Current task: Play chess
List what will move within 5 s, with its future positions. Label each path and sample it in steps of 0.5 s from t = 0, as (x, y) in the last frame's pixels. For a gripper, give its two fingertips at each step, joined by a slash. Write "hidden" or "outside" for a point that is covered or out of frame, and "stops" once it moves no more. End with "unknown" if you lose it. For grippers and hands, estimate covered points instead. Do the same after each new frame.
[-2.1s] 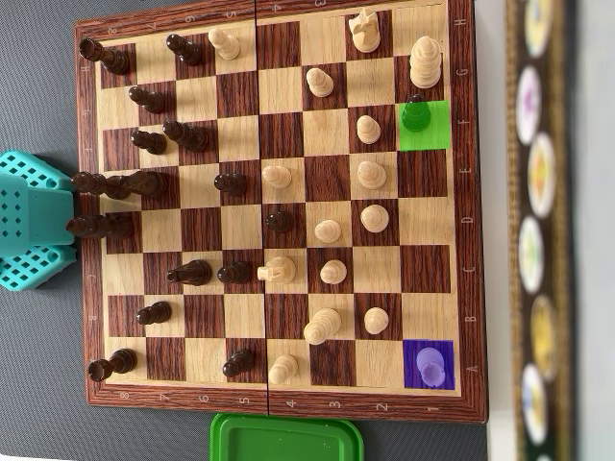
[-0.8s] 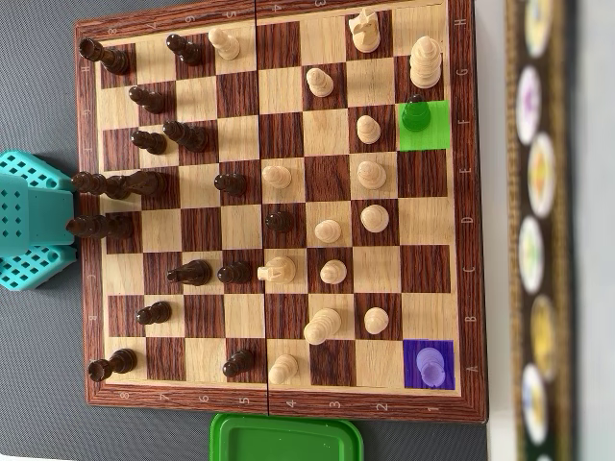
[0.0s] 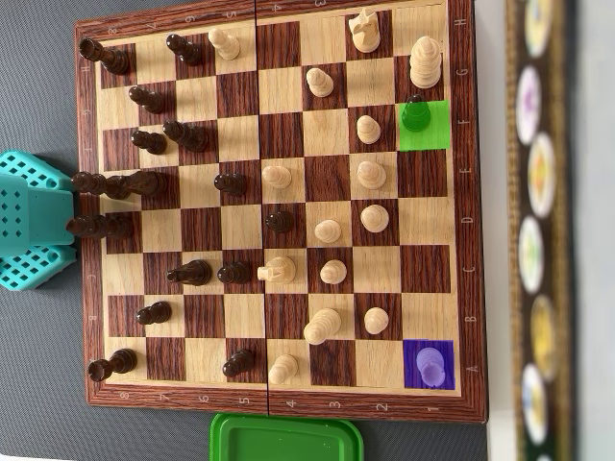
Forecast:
turquoise robot gripper: outside outside outside outside outside outside (43, 189)/(29, 139) (74, 182)/(56, 133) (140, 168)/(123, 119) (211, 153)/(194, 105) (272, 142)/(253, 97)

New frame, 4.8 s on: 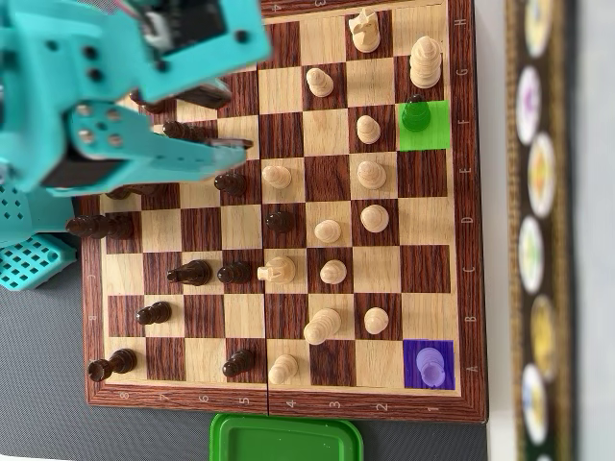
turquoise robot gripper: (250, 145)/(229, 99) (307, 138)/(289, 94) (348, 124)/(332, 78) (383, 123)/(365, 80) (404, 123)/(388, 82) (410, 125)/(395, 85) (430, 130)/(415, 90) (437, 130)/(422, 91) (438, 127)/(425, 92) (431, 121)/(419, 92) (424, 115)/(414, 91)

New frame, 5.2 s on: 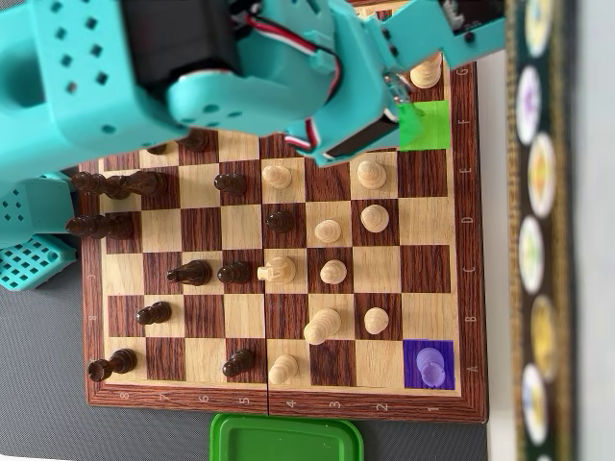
black chess bishop: (407, 106) (404, 102) (366, 126) hidden hidden (241, 444) (243, 458) (253, 456) (266, 458) stops
turquoise robot gripper: (421, 112)/(412, 91) (417, 107)/(406, 83) (379, 129)/(368, 104) (299, 261)/(291, 266) (246, 381)/(236, 406) (242, 440)/(227, 455) (244, 457)/(225, 459) (249, 452)/(227, 459) (265, 425)/(242, 444) (287, 370)/(270, 402) (310, 314)/(298, 360)

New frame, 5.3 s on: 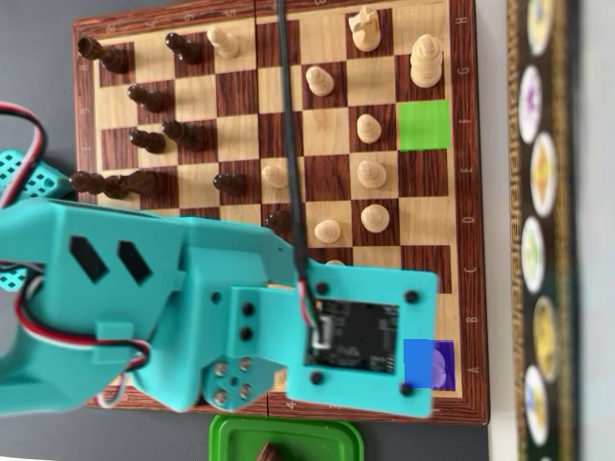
turquoise robot gripper: (324, 280)/(315, 335) (377, 301)/(366, 352) (415, 325)/(402, 373) (432, 342)/(420, 386) (443, 352)/(430, 393) (445, 353)/(432, 394) (453, 353)/(439, 394) (452, 355)/(439, 391) (448, 358)/(438, 387) (444, 361)/(437, 383) (427, 356)/(420, 379)

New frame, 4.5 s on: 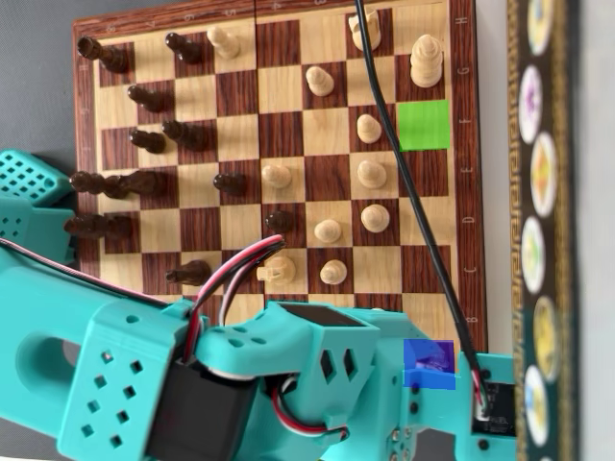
white chess rook: hidden hidden hidden hidden hidden hidden (386, 140) (389, 90) (389, 84) (392, 94) (407, 108)
turquoise robot gripper: (444, 361)/(437, 383) (427, 356)/(420, 379) (410, 351)/(403, 376) (390, 331)/(384, 357) (381, 270)/(378, 265) (395, 223)/(387, 193) (397, 163)/(381, 132) (402, 97)/(389, 66) (404, 89)/(393, 61) (406, 98)/(397, 71) (422, 114)/(413, 88)

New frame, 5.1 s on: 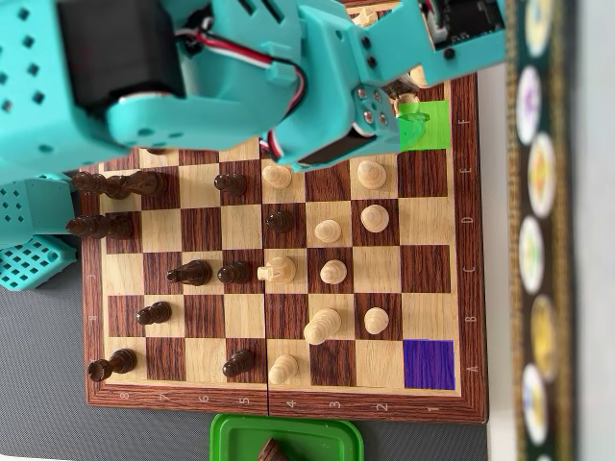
white chess rook: (410, 110) (417, 112) (417, 114) (417, 115) (417, 115) (420, 117) (423, 120) stops
turquoise robot gripper: (426, 117)/(417, 92) (433, 119)/(424, 94) (430, 122)/(422, 96) (429, 124)/(421, 97) (429, 124)/(421, 97) (433, 125)/(424, 96) (439, 128)/(429, 95) (445, 137)/(433, 97) (427, 140)/(411, 98) (369, 165)/(350, 120) (326, 194)/(310, 147)

